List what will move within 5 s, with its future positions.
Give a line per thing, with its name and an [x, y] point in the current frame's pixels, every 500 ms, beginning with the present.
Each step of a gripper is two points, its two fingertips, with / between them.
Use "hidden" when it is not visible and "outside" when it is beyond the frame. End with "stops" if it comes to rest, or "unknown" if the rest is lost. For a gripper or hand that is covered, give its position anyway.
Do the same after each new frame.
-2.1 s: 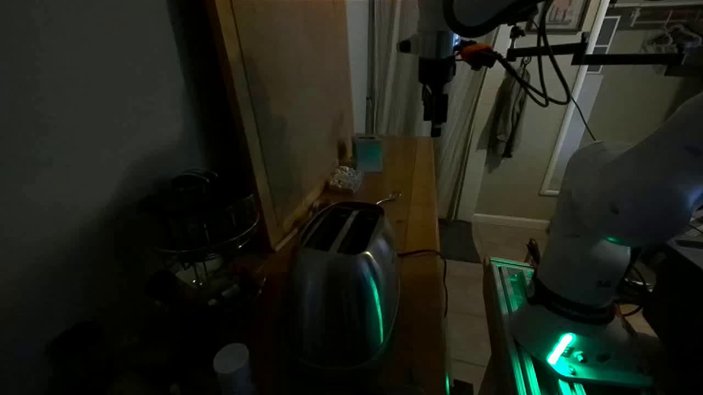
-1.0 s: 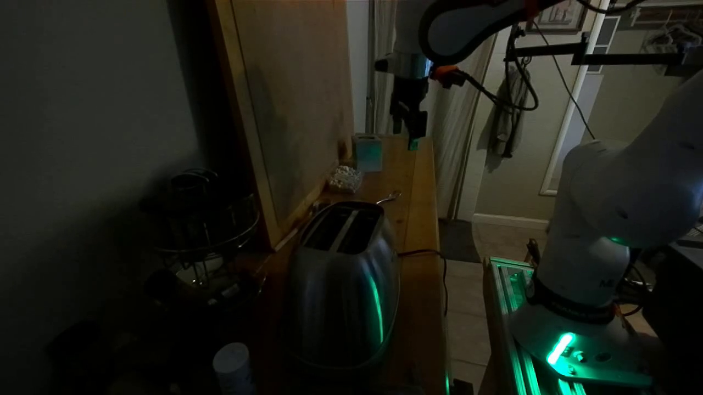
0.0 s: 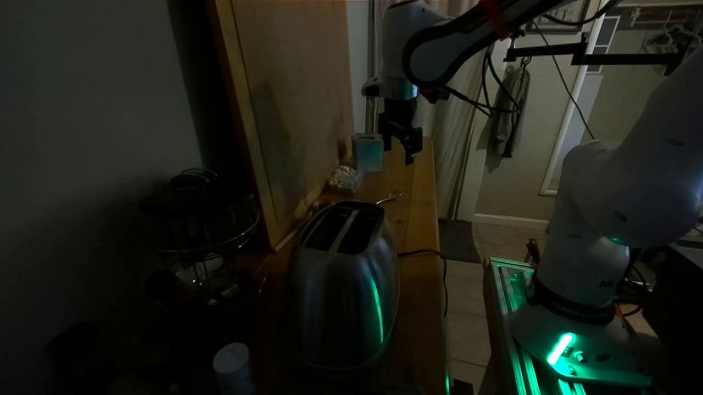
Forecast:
metal spoon: [387, 199] [387, 199] [387, 199] [387, 199] [387, 199] [387, 199] [387, 199] [387, 199] [384, 196] [378, 180] [376, 178]
gripper: [388, 150]/[408, 163] [386, 150]/[406, 163] [378, 165]/[400, 177] [373, 179]/[395, 189] [372, 184]/[392, 194] [374, 188]/[393, 199] [377, 197]/[389, 204] [381, 201]/[383, 202] [380, 198]/[382, 198] [375, 180]/[377, 181] [374, 180]/[376, 180]

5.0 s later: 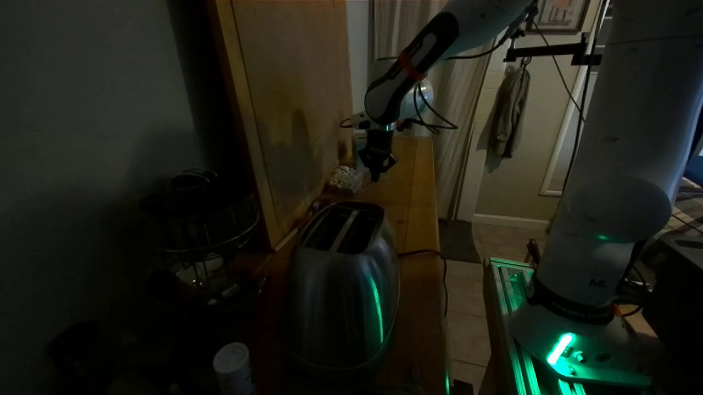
metal spoon: [376, 178] [364, 173] [362, 165] [362, 155] [362, 146] [354, 150] [346, 155] [341, 162] [341, 168] [340, 171] [339, 174]
gripper: [374, 180]/[376, 180] [363, 175]/[365, 176] [364, 159]/[366, 160] [363, 146]/[365, 147] [363, 148]/[365, 149] [352, 154]/[354, 155] [345, 157]/[347, 157] [341, 160]/[342, 161] [342, 166]/[343, 166] [341, 170]/[343, 171] [341, 172]/[342, 173]

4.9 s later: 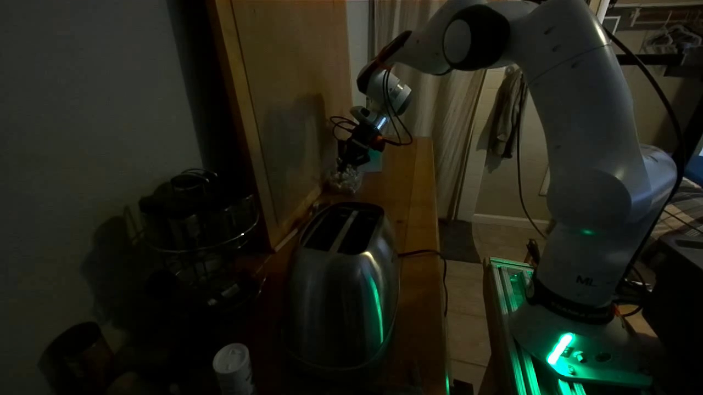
metal spoon: [339, 173] [338, 174] [341, 175] [344, 175] [344, 175] [343, 173] [342, 171] [345, 168] [358, 168] [362, 172] [365, 177]
gripper: [341, 172]/[342, 173] [340, 173]/[341, 174] [342, 175]/[343, 176] [344, 176]/[346, 177] [344, 176]/[345, 177] [341, 176]/[343, 176] [340, 173]/[342, 173] [341, 168]/[342, 169] [355, 168]/[357, 169] [364, 176]/[366, 177] [367, 180]/[369, 180]

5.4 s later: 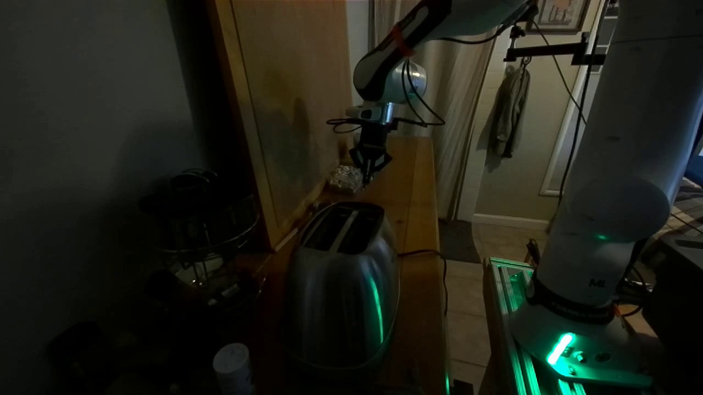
metal spoon: [368, 180] [368, 195] [373, 193] [376, 195] [378, 194] [377, 194] [375, 196] [377, 200] [379, 200] [377, 198] [374, 197]
gripper: [366, 183]/[368, 183] [367, 199]/[369, 200] [371, 195]/[373, 196] [375, 198]/[378, 199] stops

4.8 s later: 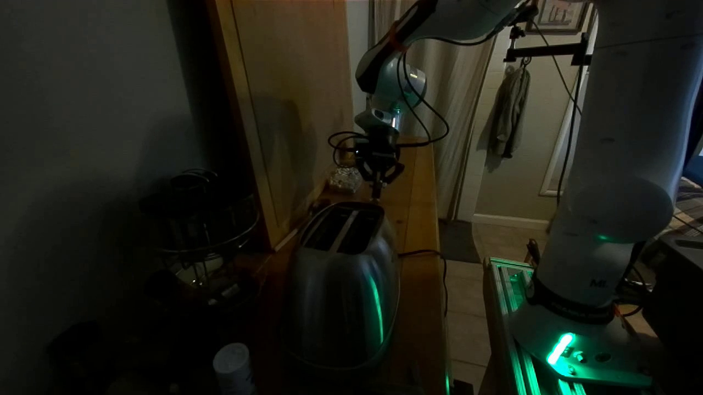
metal spoon: [375, 196] [374, 198] [374, 199] [371, 199] [365, 199] [358, 198] [353, 198] [349, 199] [345, 200] [341, 200] [338, 200]
gripper: [377, 197]/[379, 198] [378, 198]/[380, 198] [378, 201]/[381, 201] [373, 202]/[375, 202] [363, 197]/[365, 197] [358, 193]/[361, 194] [358, 197]/[360, 197] [359, 199]/[362, 199] [350, 201]/[353, 202] [341, 201]/[344, 201] [340, 201]/[343, 201]

